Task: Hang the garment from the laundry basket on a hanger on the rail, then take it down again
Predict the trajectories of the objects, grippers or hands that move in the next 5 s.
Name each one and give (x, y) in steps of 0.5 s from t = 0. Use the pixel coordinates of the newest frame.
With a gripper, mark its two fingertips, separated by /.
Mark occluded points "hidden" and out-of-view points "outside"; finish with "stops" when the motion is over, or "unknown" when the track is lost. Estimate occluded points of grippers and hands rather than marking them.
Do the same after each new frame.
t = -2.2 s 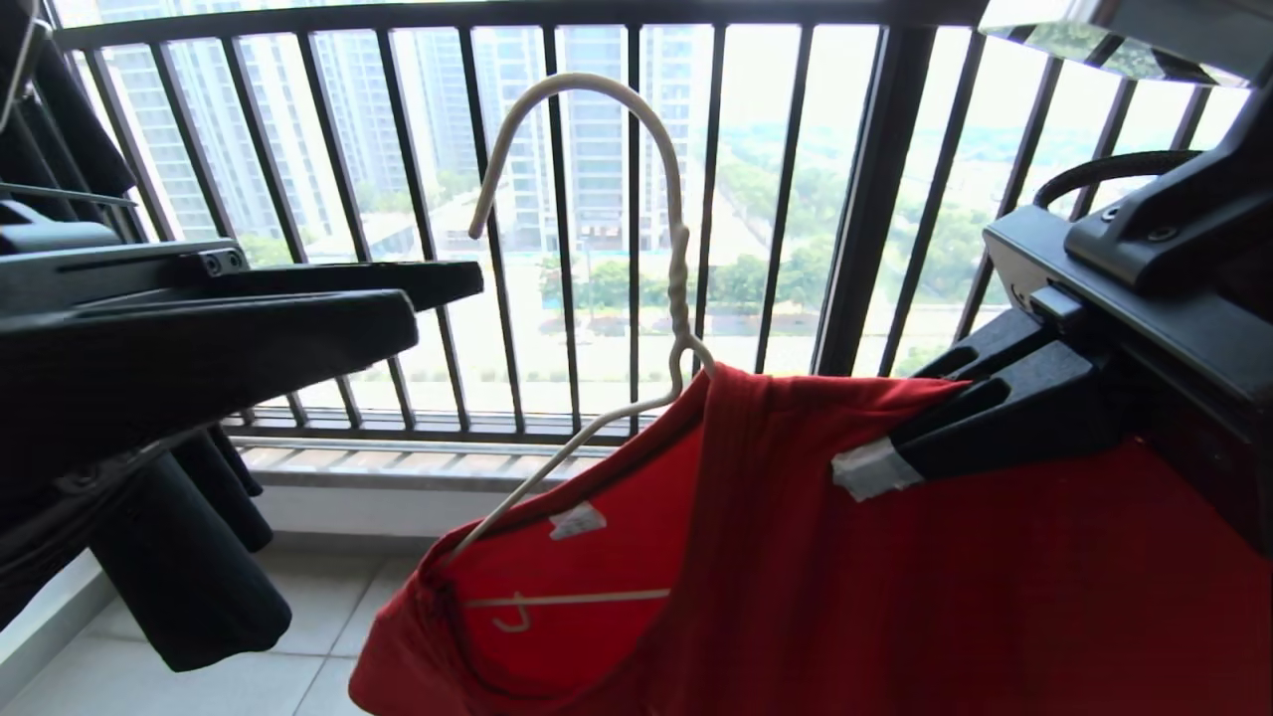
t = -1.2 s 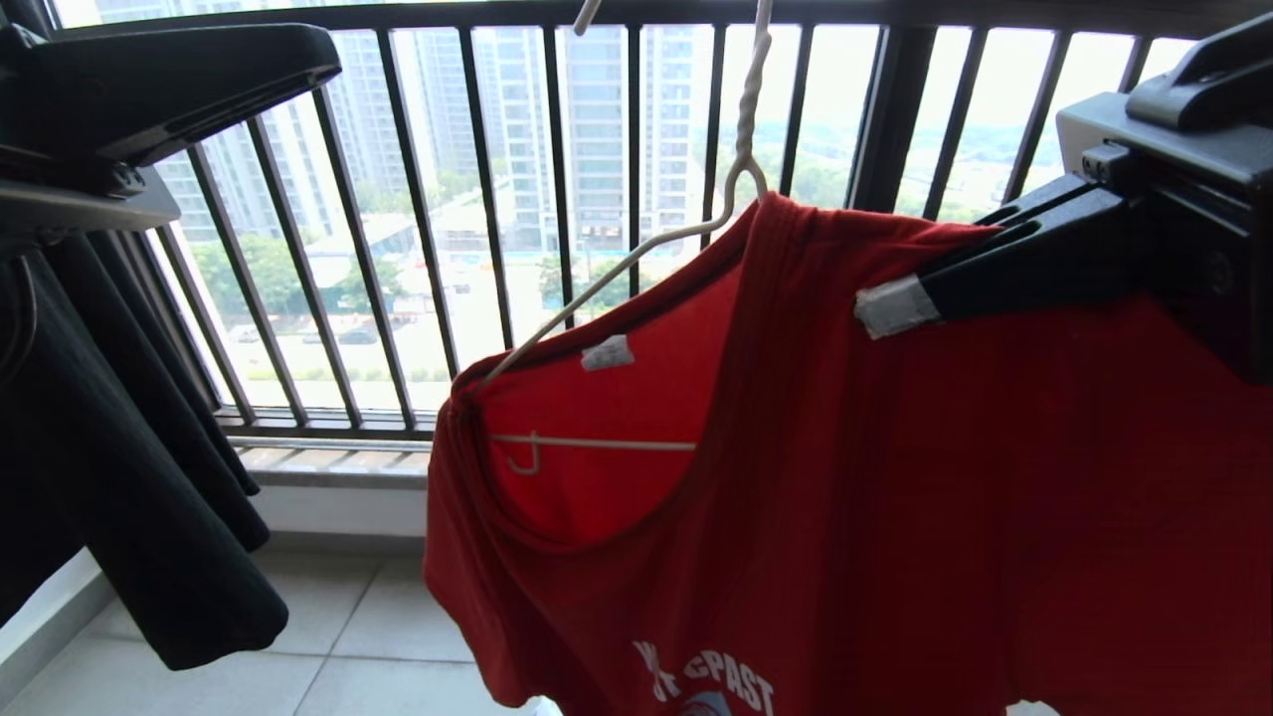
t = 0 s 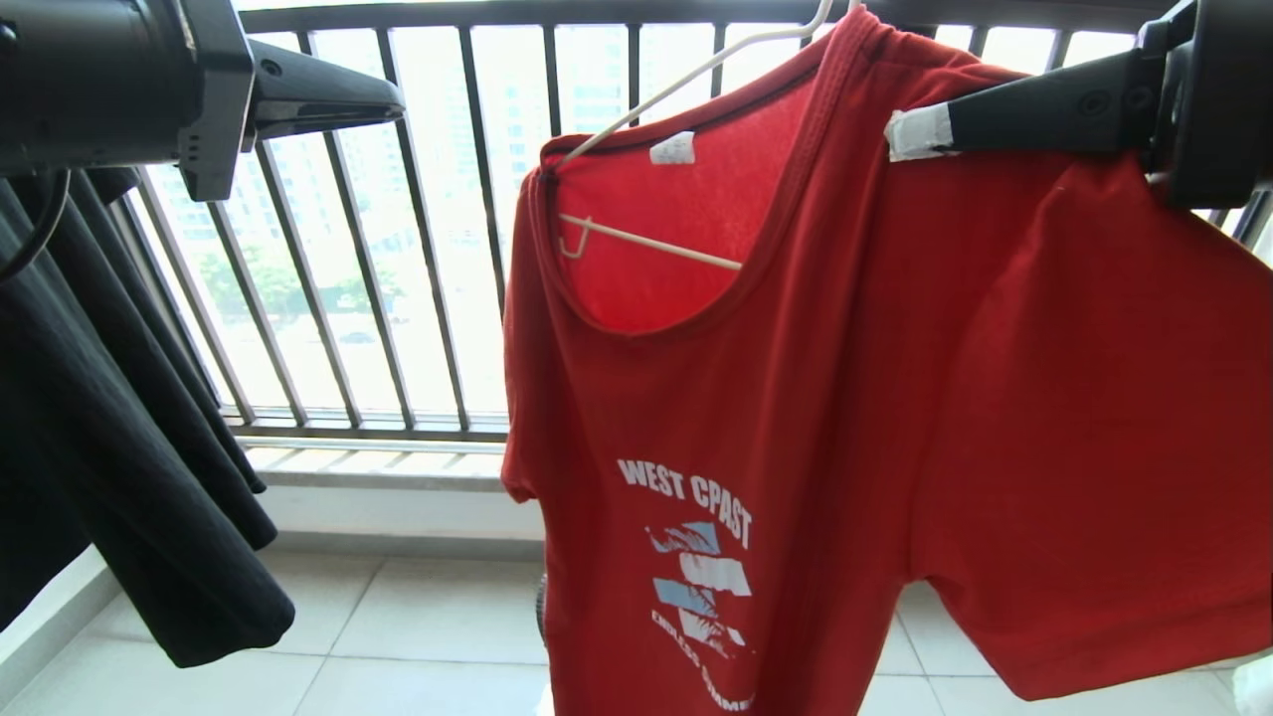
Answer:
red printed T-shirt: (847, 368) (909, 388) (970, 405) (1002, 424) (1024, 442) (1024, 456) (1030, 473) stops
white wire hanger: (812, 129) (893, 140) (1007, 157) (1101, 180) (1124, 215) (1124, 241) (1124, 268) stops
robot's left gripper: (401, 103)/(403, 99) (392, 116)/(395, 113) (354, 199)/(358, 197) (199, 343)/(204, 342) (210, 321)/(214, 320) (160, 301)/(164, 300) (131, 289)/(135, 287) (121, 282)/(125, 280) (121, 283)/(125, 281) (121, 282)/(124, 281) (103, 276)/(107, 274)
robot's right gripper: (898, 141)/(902, 141) (952, 166)/(958, 165) (1081, 196)/(1088, 194) (1238, 230)/(1245, 228) (1266, 261)/(1271, 259) outside outside outside outside stops

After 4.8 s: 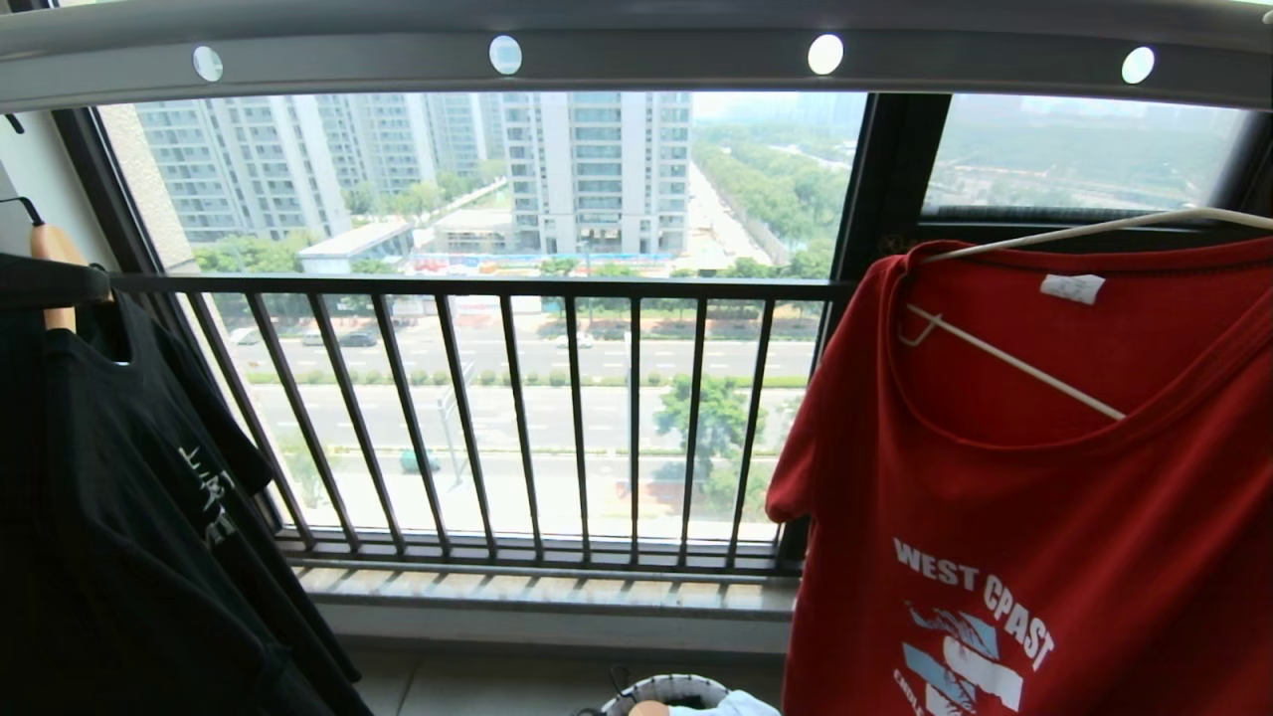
red printed T-shirt: (1032, 477) (1026, 477) (1008, 479) (972, 484) (926, 485) (883, 472) (887, 462) (891, 454) (872, 458) (852, 471) (847, 472)
white wire hanger: (1130, 282) (1122, 271) (1092, 258) (1027, 242) (912, 227) (838, 213) (837, 204) (846, 202) (835, 216) (818, 236) (815, 243)
robot's left gripper: (117, 281)/(120, 280) (92, 248)/(96, 246) (91, 248)/(95, 246) (95, 237)/(99, 235) (92, 237)/(96, 235) (109, 248)/(113, 246) (115, 252)/(119, 250) (110, 250)/(113, 248) (105, 247)/(108, 245) stops
robot's right gripper: outside outside (1239, 366)/(1244, 363) (1093, 337)/(1099, 333) (944, 315)/(951, 312) (875, 297)/(881, 294) (873, 278)/(880, 275) (890, 271)/(897, 269) (860, 280)/(867, 278) (838, 300)/(845, 298) (835, 308)/(842, 306)

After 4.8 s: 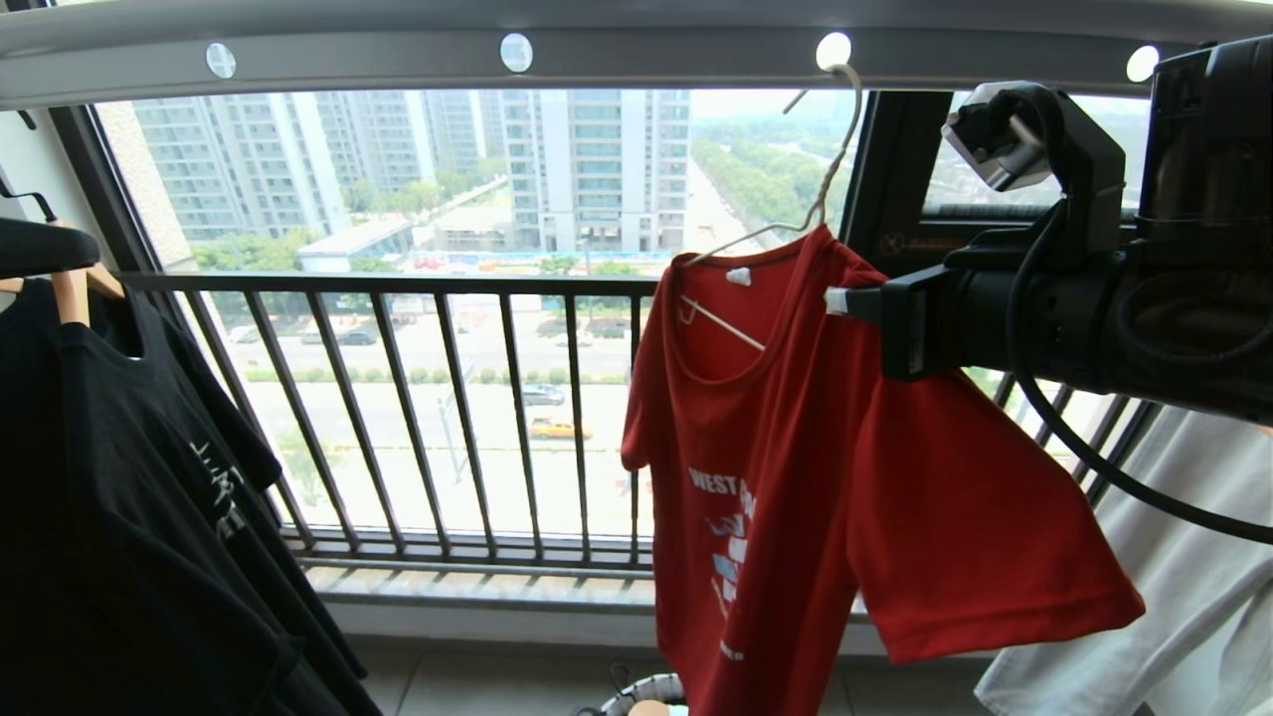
white wire hanger: (815, 243) (814, 244) (812, 245) (811, 245) (810, 245) (819, 245) (828, 249) (829, 249) (831, 249) (842, 250) (847, 253)
robot's left gripper: (102, 245)/(106, 243) (99, 245)/(103, 243) (99, 244)/(102, 242) (83, 239)/(87, 237) (60, 231)/(64, 228) (24, 218)/(28, 215) (7, 213)/(10, 210) stops
robot's right gripper: (836, 303)/(843, 301) (834, 311)/(842, 309) (809, 318)/(874, 297) (842, 355)/(933, 320) (921, 396)/(1022, 351) (965, 484)/(1071, 438) (979, 541)/(1068, 498) (1037, 528)/(1041, 526) (1037, 568)/(1041, 566) (1031, 620)/(1035, 618) (1018, 624)/(1049, 607)

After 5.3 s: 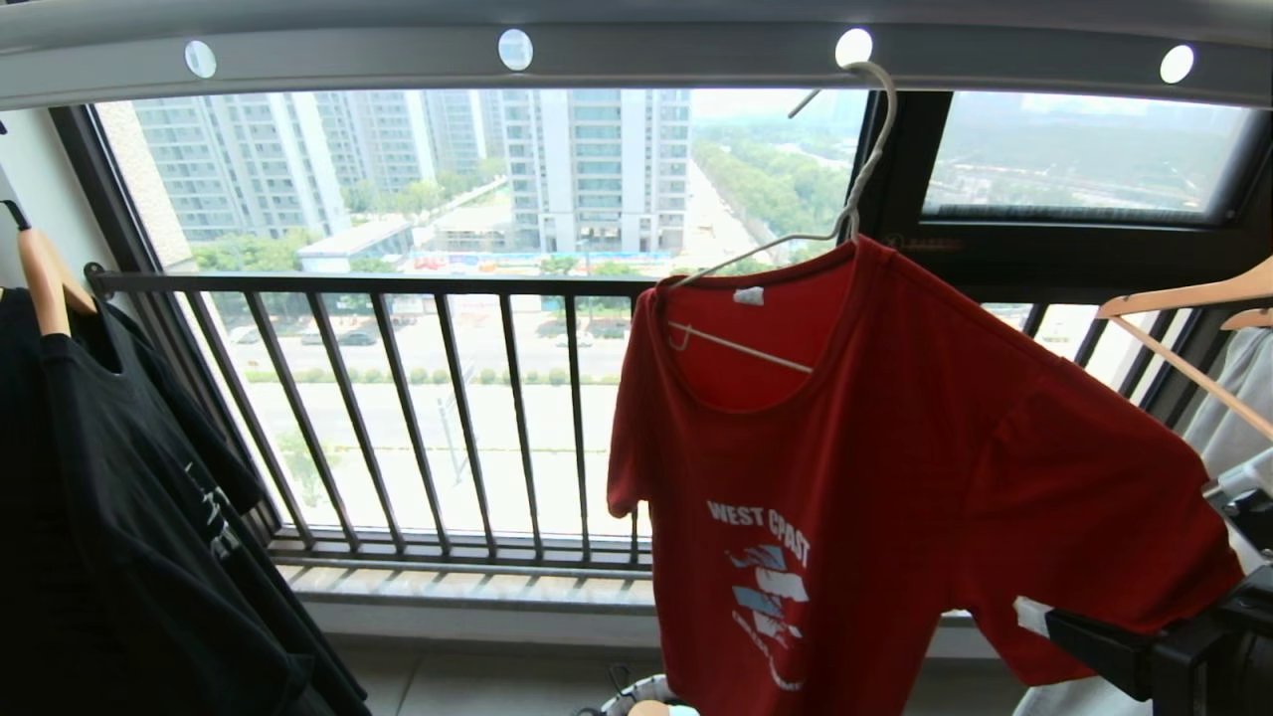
red printed T-shirt: (875, 477) (856, 473) (837, 469) (842, 471) (914, 492) (910, 494) (881, 491) (840, 487) (799, 482) (755, 481) (762, 490)
white wire hanger: (839, 255) (819, 250) (798, 246) (797, 246) (852, 256) (851, 256) (825, 253) (798, 248) (771, 244) (738, 239) (739, 239)
robot's left gripper: (1, 207)/(4, 204) (4, 207)/(7, 204) (22, 212)/(24, 209) (53, 221)/(55, 218) (51, 219)/(53, 216) (51, 220)/(53, 218) (59, 227)/(62, 225) (63, 229)/(66, 226) (62, 228)/(65, 226) (74, 241)/(77, 238) (222, 353)/(223, 353)
robot's right gripper: (1021, 609)/(1086, 574) (1130, 579)/(1218, 528) outside (1215, 271)/(1217, 270) (1051, 206)/(1088, 199) (900, 217)/(985, 193) (802, 204)/(903, 179) (753, 197)/(858, 173) (721, 180)/(779, 167) (729, 182)/(735, 181) (730, 181)/(736, 180)

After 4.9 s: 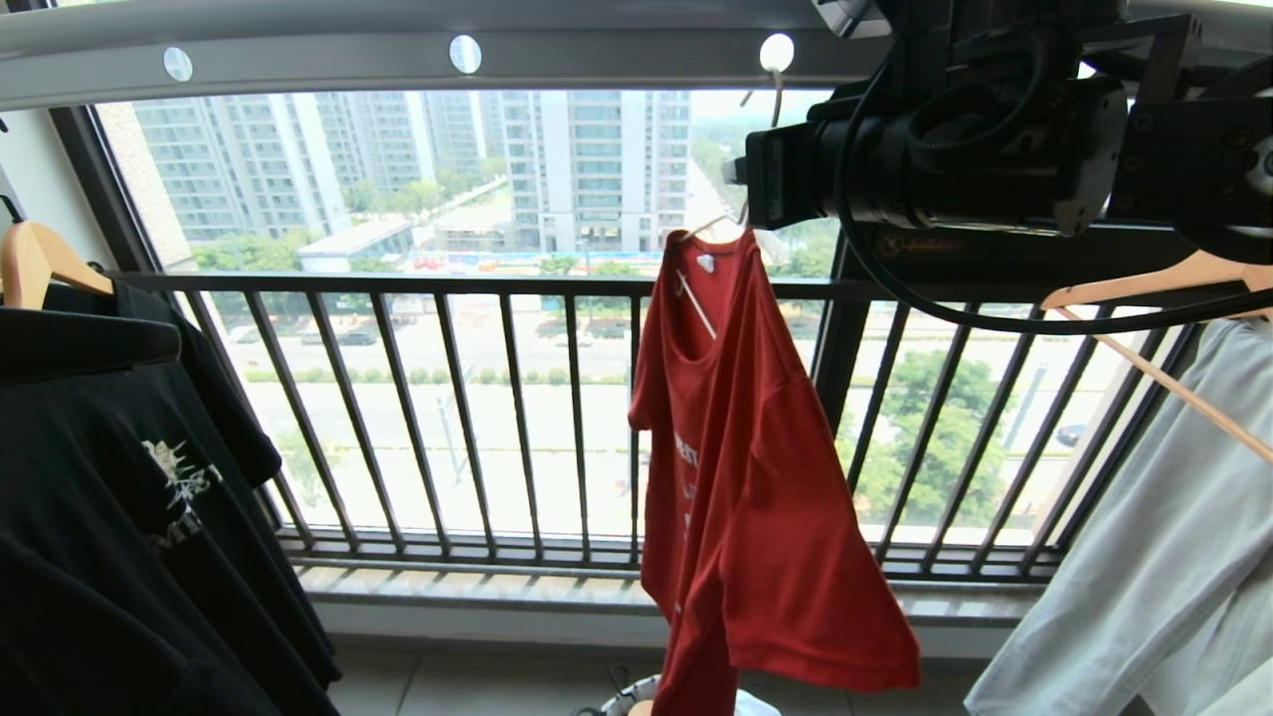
red printed T-shirt: (762, 489) (767, 496) (756, 498) (744, 500) (733, 501) (729, 501) (724, 501) (716, 501) (720, 501) (713, 501) (706, 497)
white wire hanger: (738, 239) (743, 240) (737, 242) (723, 244) (713, 245) (708, 245) (702, 245) (700, 245) (700, 245) (695, 245) (690, 255)
robot's left gripper: (192, 336)/(193, 334) (397, 345)/(398, 345) (532, 285)/(533, 285) (597, 305)/(600, 303) (643, 322)/(666, 313) (677, 331)/(712, 323) (694, 336)/(735, 328) (696, 335)/(737, 327) (710, 331)/(716, 330) (706, 335)/(707, 335) (696, 343)/(698, 343)
robot's right gripper: (730, 182)/(736, 181) (735, 185)/(742, 183) (731, 186)/(738, 184) (706, 185)/(713, 184) (696, 186)/(702, 184) (685, 186)/(692, 184) (681, 188)/(687, 187) (680, 190)/(686, 188) (679, 188)/(685, 186) (675, 193)/(681, 192) (671, 200)/(678, 198)

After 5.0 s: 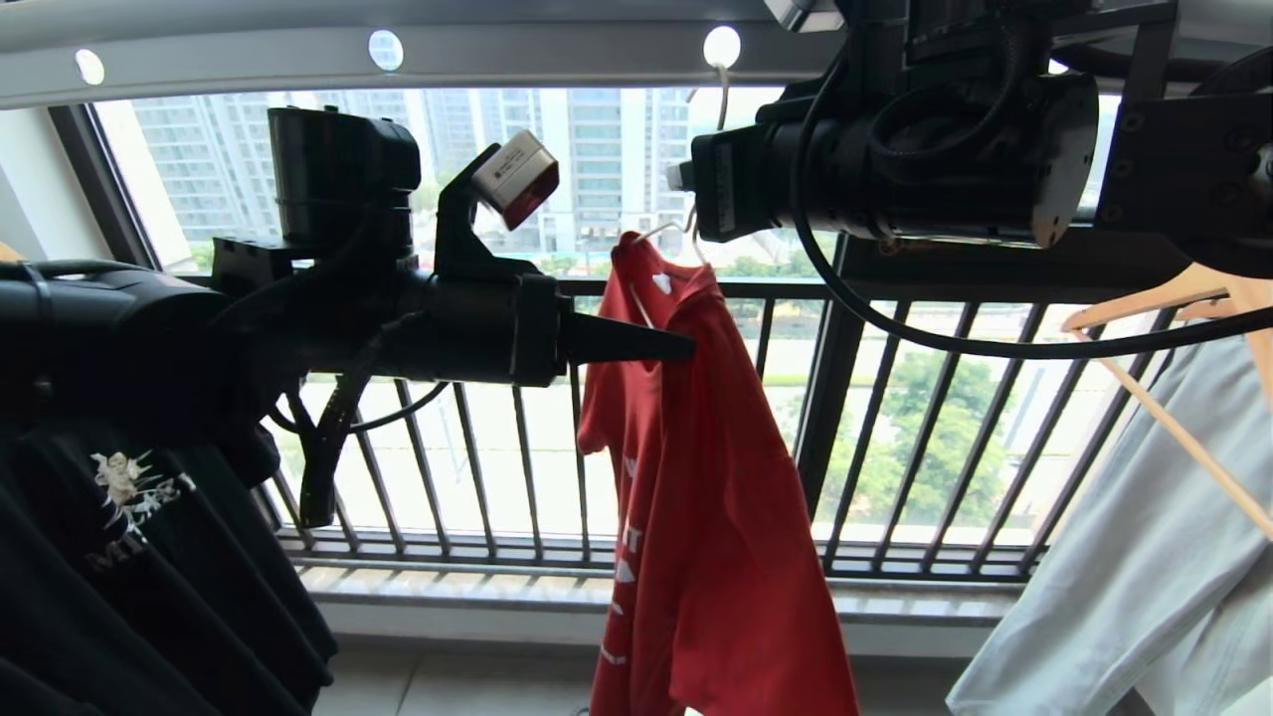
red printed T-shirt: (706, 497) (702, 508) (706, 509) (705, 509) (703, 509) (706, 507) (702, 509) (706, 509) (732, 505) (825, 521) (851, 513)
white wire hanger: (690, 255) (694, 266) (697, 272) (698, 274) (698, 274) (698, 274) (698, 274) (700, 274) (734, 282) (820, 307) (859, 282)
robot's left gripper: (696, 343)/(698, 343) (701, 381)/(703, 381) (716, 414)/(718, 415) (709, 367)/(711, 367) (684, 355)/(720, 357) (584, 286)/(634, 260) (543, 280)/(546, 279) (547, 311)/(550, 310) (523, 348)/(525, 348) (500, 364)/(503, 363) (448, 435)/(450, 434)
robot's right gripper: (671, 200)/(678, 198) (668, 199)/(674, 198) (666, 198)/(672, 196) (667, 198)/(673, 196) (667, 197)/(674, 196) (668, 196)/(674, 195) (668, 195)/(674, 194) (669, 195)/(676, 194) (652, 212)/(696, 199) (728, 266)/(815, 233) (1057, 333)/(1153, 273)

